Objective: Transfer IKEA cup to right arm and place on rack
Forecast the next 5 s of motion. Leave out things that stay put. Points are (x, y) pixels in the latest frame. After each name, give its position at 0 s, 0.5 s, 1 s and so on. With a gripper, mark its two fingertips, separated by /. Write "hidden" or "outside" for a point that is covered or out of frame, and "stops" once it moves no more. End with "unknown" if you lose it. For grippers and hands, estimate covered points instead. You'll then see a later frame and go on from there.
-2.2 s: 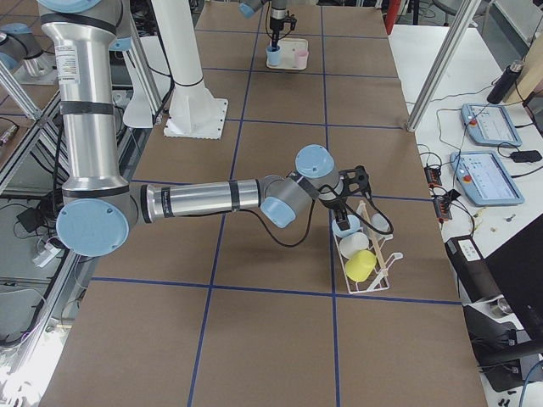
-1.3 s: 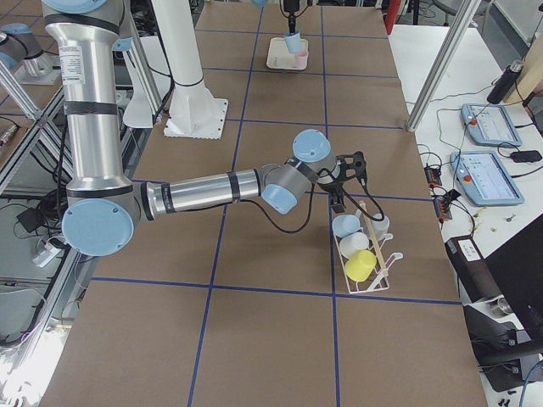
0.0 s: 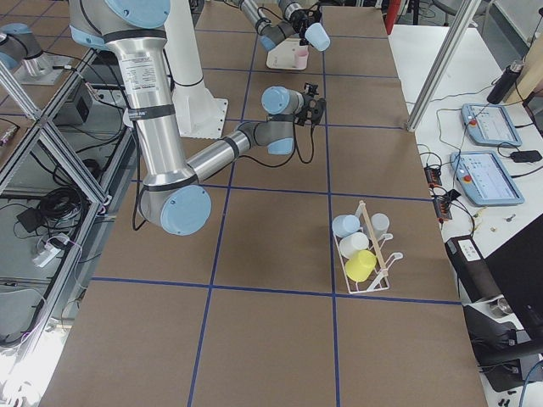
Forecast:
light blue cup: (317, 37) (309, 38) (301, 39) (300, 41) (298, 43) (297, 45) (297, 46) (296, 46) (302, 60) (313, 85) (345, 120)
robot's left gripper: (315, 45)/(316, 45) (304, 46)/(304, 46) (297, 47)/(297, 47) (289, 49)/(289, 48) (288, 48)/(288, 48) (288, 48)/(288, 48) (287, 49)/(288, 47) (285, 54)/(291, 42) (283, 57)/(293, 38) stops
robot's right gripper: (316, 95)/(308, 117) (300, 55)/(293, 77) (295, 35)/(289, 57) (296, 33)/(290, 56) (297, 34)/(290, 56) (297, 34)/(290, 56) (297, 37)/(291, 53) (297, 37)/(291, 52) (296, 45)/(290, 61) (312, 77)/(308, 93) (350, 115)/(347, 133)

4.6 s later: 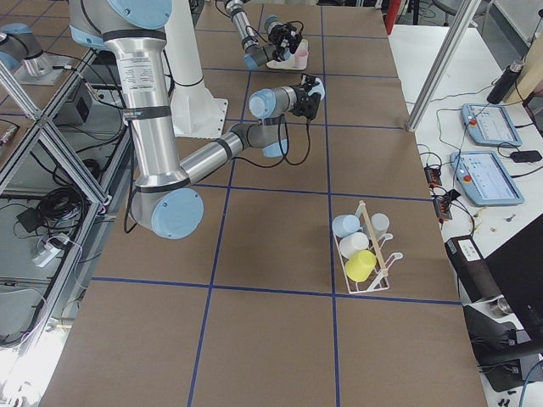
light blue cup: (315, 89) (352, 127) (389, 164) (420, 199) (413, 217) (407, 230) (401, 234) (396, 236) (394, 236) stops
robot's right gripper: (318, 84)/(313, 100) (357, 122)/(355, 140) (401, 154)/(401, 173) (422, 186)/(425, 204) (416, 210)/(418, 229) (407, 217)/(409, 236) (401, 222)/(403, 241) (398, 224)/(399, 243) (393, 226)/(395, 244) (391, 221)/(393, 239) (389, 219)/(391, 237)

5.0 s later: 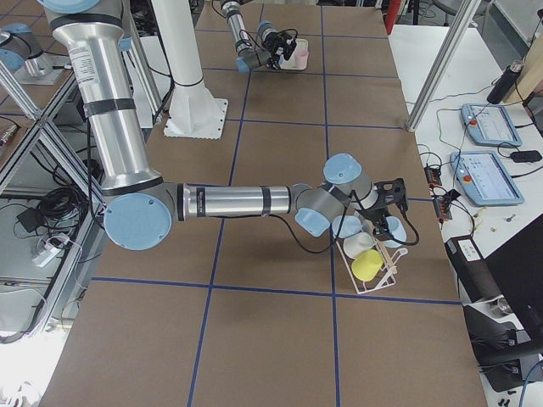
robot's left gripper: (279, 66)/(289, 47) (279, 67)/(289, 48) (279, 67)/(289, 48) (279, 66)/(289, 47) (282, 61)/(289, 42) (301, 52)/(301, 37) (323, 42)/(321, 38) (330, 38)/(329, 43) (319, 39)/(317, 45) (305, 41)/(303, 46) (302, 45)/(301, 50)
robot's right gripper: (389, 219)/(391, 237) (386, 222)/(388, 240) (384, 221)/(386, 239) (382, 212)/(385, 237) (373, 194)/(377, 219) (358, 178)/(360, 204) (347, 169)/(348, 195) (338, 163)/(340, 190) (334, 162)/(336, 189) (332, 165)/(333, 191) (329, 167)/(331, 194)

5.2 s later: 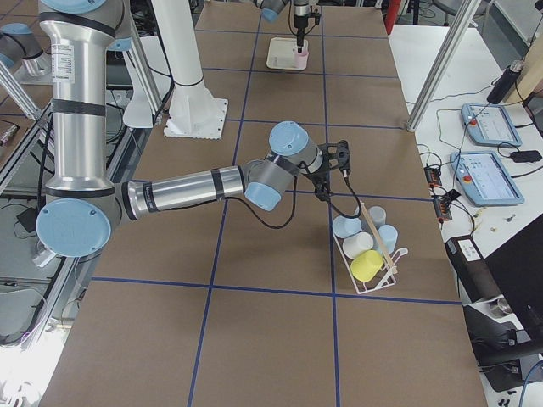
pink cup: (300, 58) (300, 55) (300, 52) (300, 49) (300, 47) (300, 44) (294, 41) (288, 36) (285, 35) stops
robot's left gripper: (301, 47)/(299, 53) (299, 52)/(298, 57) (299, 53)/(299, 54) (303, 30)/(303, 31) (305, 37)/(305, 37) (297, 50)/(297, 50) (294, 46)/(295, 46) (287, 47)/(287, 47) (281, 48)/(281, 47) stops
robot's right gripper: (329, 167)/(331, 194) (329, 168)/(330, 195) (329, 170)/(331, 196) (330, 166)/(332, 193) (327, 151)/(326, 177) (330, 114)/(323, 139) (325, 66)/(313, 90) (311, 42)/(299, 66) (306, 34)/(294, 58) (304, 34)/(292, 58) (300, 33)/(288, 57)

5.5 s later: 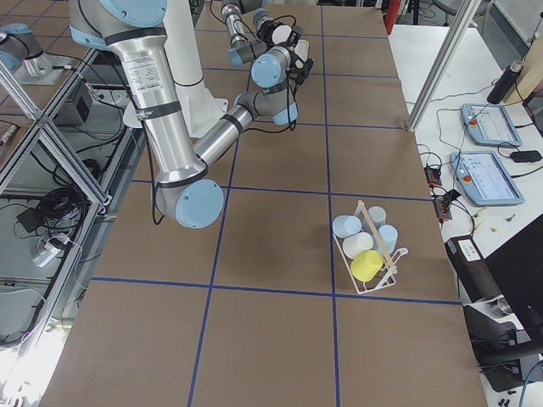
pink cup: (282, 36) (282, 36) (282, 36) (282, 36) (283, 39) (284, 43) (286, 47) (309, 73) (341, 108) (370, 159) (395, 211)
robot's left gripper: (281, 49)/(282, 48) (281, 49)/(282, 49) (282, 49)/(282, 49) (282, 50)/(282, 49) (282, 52)/(283, 50) (279, 56)/(285, 43) (280, 56)/(286, 43) (283, 58)/(289, 43) (295, 64)/(298, 51) (309, 54)/(309, 48) (318, 31)/(317, 34)
robot's right gripper: (299, 34)/(287, 57) (299, 34)/(287, 57) (298, 34)/(287, 58) (298, 36)/(287, 55) (296, 37)/(288, 54) (296, 38)/(288, 55) (296, 44)/(287, 60) (324, 69)/(316, 87) (352, 103)/(349, 123) (377, 146)/(378, 165) (408, 197)/(412, 217)

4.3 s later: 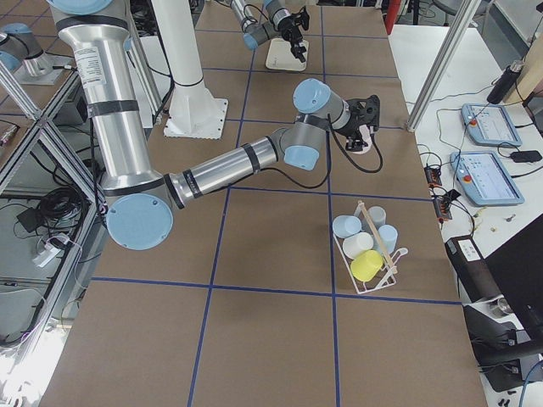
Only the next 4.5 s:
pink cup: (360, 139) (385, 191) (404, 230) (403, 236) (403, 243) (402, 248) (401, 250) (400, 252) (401, 256) (402, 259)
robot's left gripper: (304, 61)/(305, 51) (317, 40)/(317, 39) (316, 26)/(314, 30) (315, 26)/(312, 31) (314, 26)/(312, 31) (314, 26)/(312, 31) (314, 27)/(312, 31) (314, 27)/(312, 32) (313, 26)/(310, 31) (319, 8)/(313, 14)
robot's right gripper: (367, 126)/(366, 146) (398, 178)/(401, 197) (412, 215)/(417, 235) (414, 227)/(418, 247) (412, 230)/(417, 250) (413, 231)/(417, 250) (411, 234)/(416, 254) (410, 236)/(414, 256) (406, 230)/(412, 257) (375, 220)/(379, 249)

